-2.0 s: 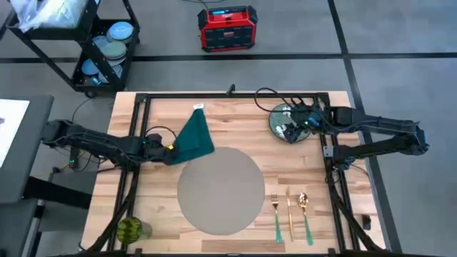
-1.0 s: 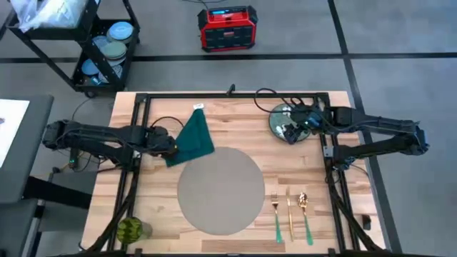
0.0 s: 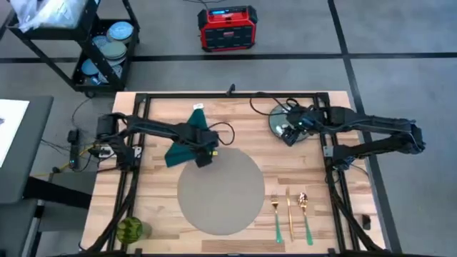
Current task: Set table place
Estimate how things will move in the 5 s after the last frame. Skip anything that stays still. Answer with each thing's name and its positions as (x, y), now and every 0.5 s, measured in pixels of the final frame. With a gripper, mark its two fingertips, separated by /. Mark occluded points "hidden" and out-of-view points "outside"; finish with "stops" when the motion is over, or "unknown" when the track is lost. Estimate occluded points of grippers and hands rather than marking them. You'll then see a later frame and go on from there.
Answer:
dark green napkin: (191, 139) (189, 138) (188, 137) (187, 137) (187, 136) (186, 136) (186, 136) (185, 136) (185, 136) (182, 134) (180, 132)
left gripper: (201, 153)/(213, 146) (202, 152)/(211, 146) (202, 151)/(210, 146) (202, 150)/(210, 145) (203, 148)/(210, 144) (201, 148)/(209, 143) (198, 149)/(207, 144) (198, 150)/(206, 145) (199, 149)/(203, 146) (194, 146)/(198, 143) (185, 131)/(189, 129)

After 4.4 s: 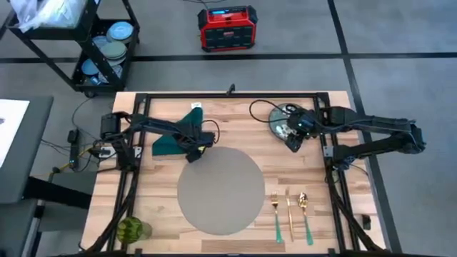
dark green napkin: (182, 134) (180, 132) (179, 130) (180, 129) (186, 128) (191, 127) (191, 128) (191, 128) (191, 128) (191, 128) (181, 140)
left gripper: (196, 148)/(199, 146) (187, 134)/(191, 132) (179, 120)/(182, 118) (178, 111)/(182, 109) (190, 109)/(193, 107) (200, 109)/(203, 107) (201, 112)/(207, 110) (198, 115)/(207, 114) (191, 118)/(204, 119) (186, 124)/(198, 127) (175, 137)/(187, 141)

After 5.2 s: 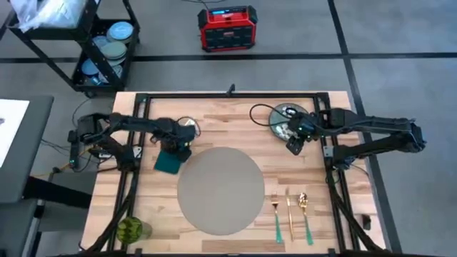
dark green napkin: (174, 148) (169, 164) (164, 180) (165, 184) stops
left gripper: (169, 144)/(181, 148) (165, 160)/(176, 163) (161, 175)/(172, 178) (161, 179)/(172, 181) (163, 170)/(173, 170) (166, 155)/(173, 151) (166, 146)/(172, 140) (163, 147)/(169, 143) (160, 148)/(166, 145) (159, 151)/(164, 147) (156, 151)/(161, 148)
right gripper: (293, 141)/(289, 133) (293, 141)/(289, 133) (293, 141)/(289, 133) (293, 141)/(289, 133) (293, 157)/(288, 150) (293, 184)/(286, 179) (292, 203)/(282, 199) (287, 209)/(276, 206) (282, 215)/(270, 214) stops

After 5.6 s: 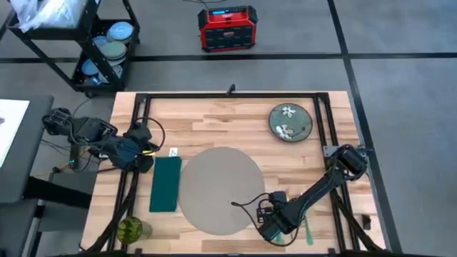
gold fork with green handle: (276, 218) (276, 218) (275, 218) (264, 213) (221, 181) (203, 183) (207, 174) (206, 168) (203, 163) stops
left gripper: (155, 151)/(160, 148) (154, 150)/(159, 147) (151, 148)/(156, 146) (143, 146)/(148, 143) (128, 140)/(132, 136) (126, 138)/(130, 135) (133, 139)/(137, 136) (135, 140)/(139, 136) (136, 140)/(140, 136) (159, 159)/(164, 153) (178, 166)/(186, 156)
right gripper: (281, 214)/(272, 214) (278, 214)/(274, 214) (277, 213)/(273, 213) (265, 208)/(261, 208) (222, 176)/(218, 178) (203, 178)/(200, 179) (207, 170)/(203, 171) (205, 164)/(202, 166) (202, 159)/(199, 161) (219, 148)/(211, 154) (251, 137)/(244, 142)

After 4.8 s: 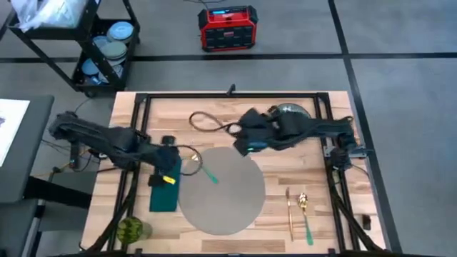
gold fork with green handle: (203, 165) (203, 165) (203, 165) (203, 165) (203, 165) (203, 165) (202, 164) (186, 168) (152, 181) (160, 184) (163, 182)
left gripper: (172, 169)/(177, 160) (188, 162)/(199, 151) (193, 164)/(204, 154) (194, 164)/(205, 156) (195, 164)/(205, 157) (196, 163)/(203, 158) (197, 161)/(200, 158) (182, 164)/(186, 162) (150, 176)/(154, 175) (158, 178)/(162, 178) (161, 177)/(165, 177)
right gripper: (241, 134)/(233, 140) (266, 141)/(259, 144) (269, 147)/(261, 150) (270, 149)/(262, 153) (270, 151)/(263, 154) (271, 152)/(263, 155) (271, 153)/(264, 156) stops

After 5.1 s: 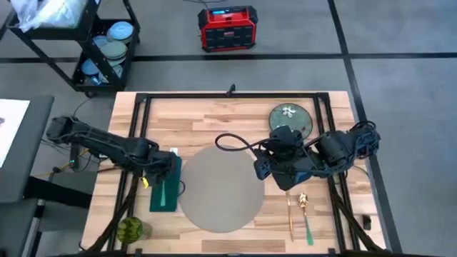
gold knife: (290, 213) (290, 213) (290, 213) (290, 213) (290, 213) (290, 213) (290, 213) (291, 214) (291, 215) (288, 214) (279, 208)
left gripper: (161, 176)/(166, 176) (163, 174)/(167, 174) (166, 171)/(174, 170) (186, 163)/(192, 159) (204, 160)/(207, 155) (199, 166)/(201, 161) (194, 170)/(196, 165) (192, 170)/(194, 165) (191, 169)/(194, 165) (191, 169)/(194, 165) (179, 172)/(183, 168)
right gripper: (271, 156)/(263, 159) (271, 156)/(263, 159) (271, 154)/(263, 158) (277, 160)/(269, 163) (287, 181)/(277, 183) (290, 204)/(279, 205) (294, 221)/(282, 221) (295, 225)/(286, 225) (294, 226)/(288, 226) (293, 226)/(288, 226) (283, 219)/(279, 220)

